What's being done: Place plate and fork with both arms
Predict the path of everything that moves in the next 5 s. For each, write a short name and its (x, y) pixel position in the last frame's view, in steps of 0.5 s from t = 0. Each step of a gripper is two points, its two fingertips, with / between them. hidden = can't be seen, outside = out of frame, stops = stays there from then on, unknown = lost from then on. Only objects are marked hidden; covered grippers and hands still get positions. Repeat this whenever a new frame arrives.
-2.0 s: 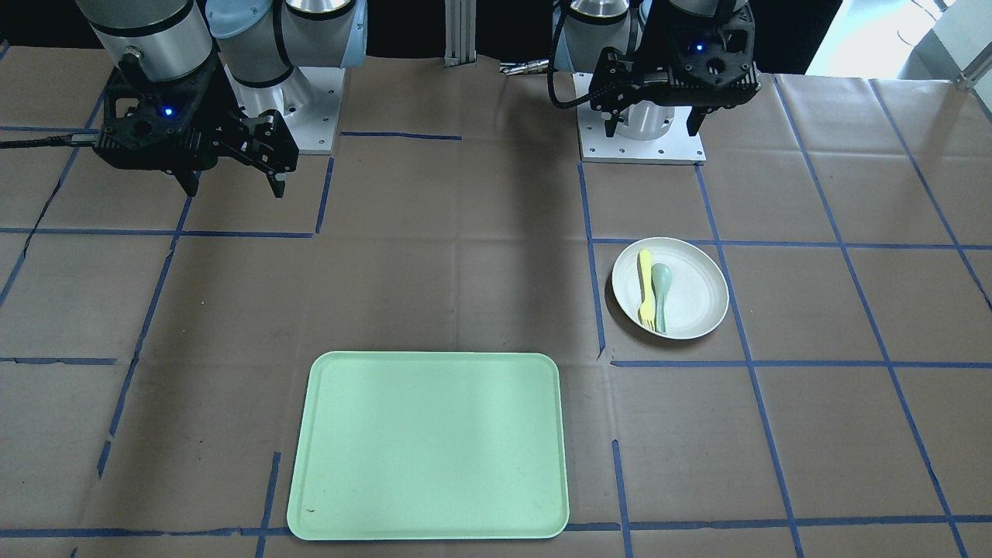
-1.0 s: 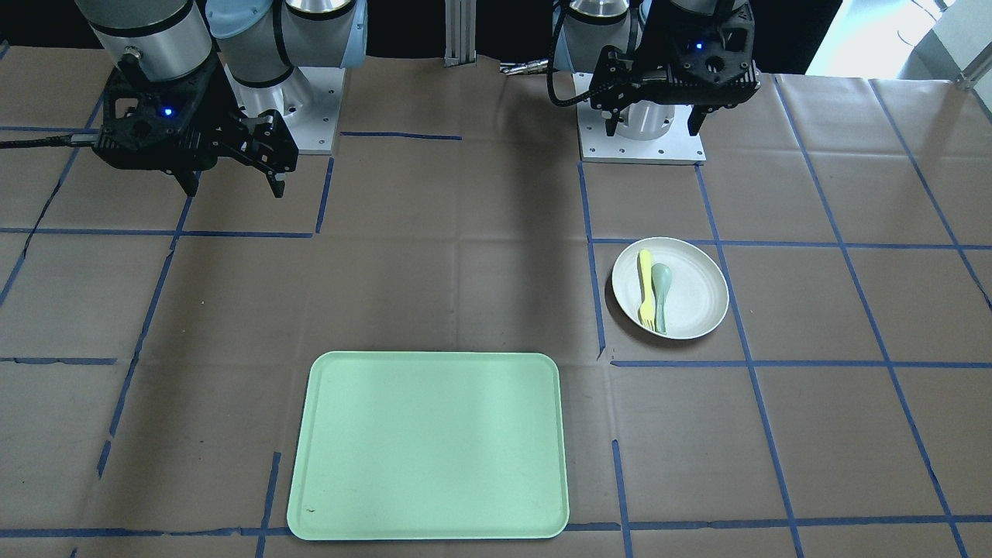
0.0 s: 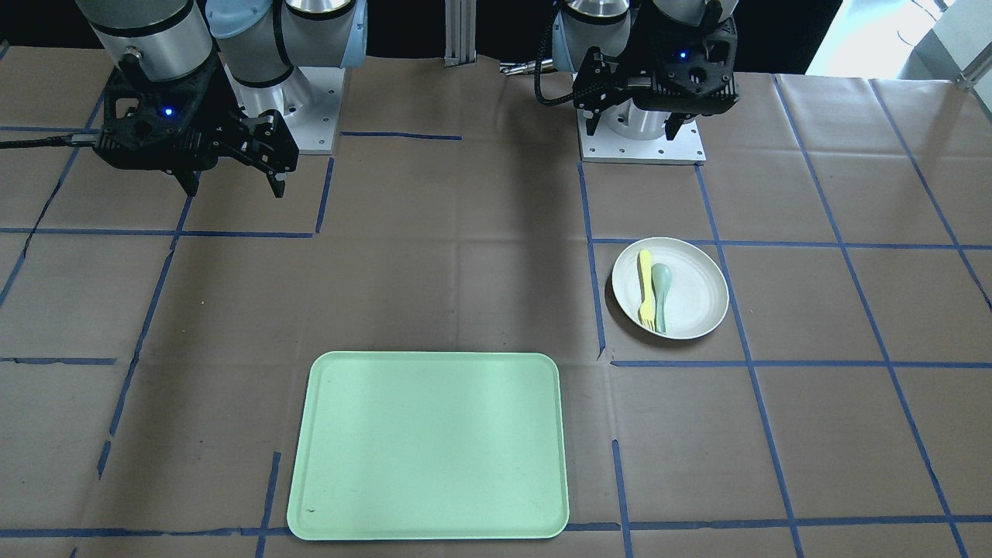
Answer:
robot's left gripper: (663, 136)/(592, 132) (665, 137)/(593, 133) (712, 157)/(643, 153) (761, 195)/(701, 189) (757, 241)/(708, 235) (745, 273)/(707, 264) (740, 302)/(709, 289) (735, 303)/(709, 291) (722, 298)/(705, 291) (717, 296)/(704, 290) (708, 292)/(706, 291)

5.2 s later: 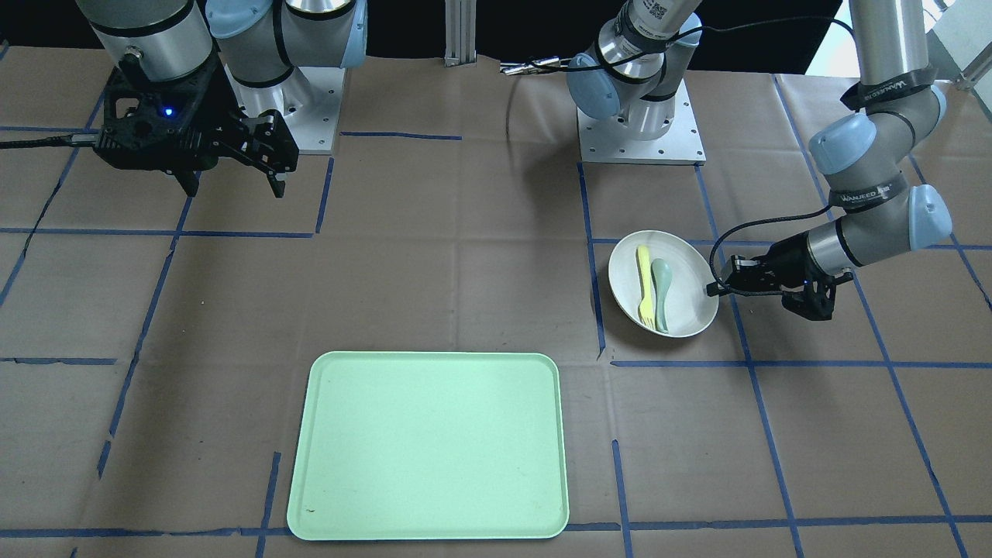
white round plate: (663, 284) (652, 298) (621, 329) (542, 406) (485, 451) (451, 473) (442, 471) (434, 469) stops
yellow plastic fork: (645, 287) (635, 302) (606, 335) (529, 413) (475, 459) (441, 481) (433, 479) (425, 476) stops
grey-green spoon: (660, 291) (655, 308) (631, 340) (556, 415) (503, 459) (469, 481) (461, 478) (453, 475) stops
robot's left gripper: (708, 292)/(707, 292) (711, 299)/(710, 299) (677, 323)/(676, 322) (604, 396)/(603, 395) (539, 458)/(536, 458) (510, 454)/(506, 454) (504, 447)/(492, 447) (563, 408)/(510, 403) (676, 285)/(607, 275) (709, 140)/(638, 131) (704, 124)/(634, 116)
robot's right gripper: (278, 196)/(198, 196) (278, 196)/(198, 196) (277, 197)/(198, 196) (278, 197)/(199, 196) (278, 197)/(199, 196) (278, 197)/(199, 196) (278, 197)/(198, 196) (278, 196)/(199, 195) (279, 195)/(199, 195) (289, 219)/(210, 221) (329, 291)/(248, 297)

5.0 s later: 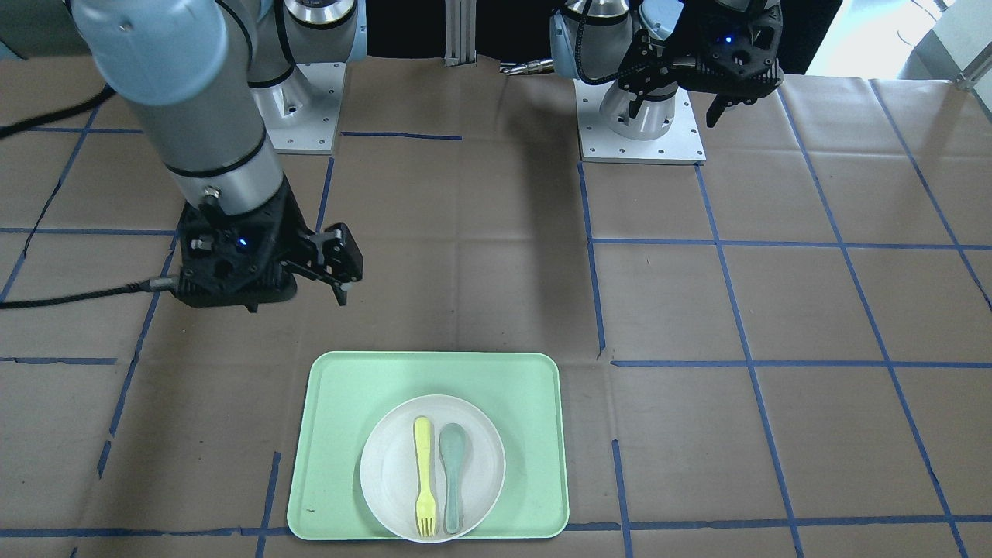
robot's right gripper: (335, 298)/(254, 304) (409, 403)/(332, 410) (445, 443)/(380, 451) (445, 469)/(387, 476) (438, 468)/(387, 474) (433, 465)/(398, 469) (433, 464)/(403, 468) (433, 465)/(405, 469) (430, 466)/(408, 469) stops

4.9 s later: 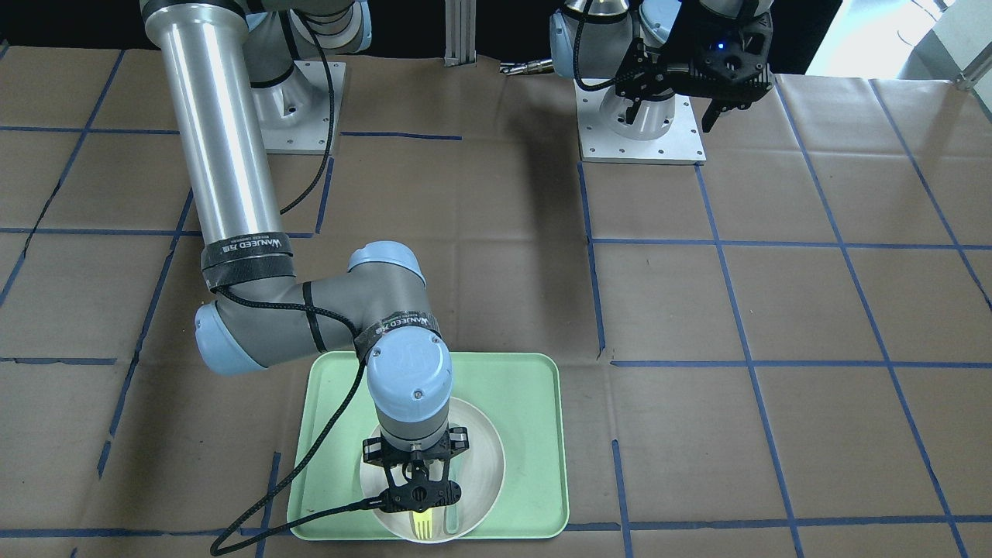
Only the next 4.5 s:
yellow plastic fork: (420, 477) (406, 474) (374, 467) (343, 460) (324, 458) stops
robot's right gripper: (426, 469)/(413, 470) (424, 462)/(411, 463) (405, 445)/(391, 446) (351, 444)/(337, 444) (324, 443)/(311, 442) (334, 450)/(321, 450) (340, 455)/(315, 454) (350, 426)/(284, 423) (323, 333)/(251, 334) (290, 229)/(213, 230)

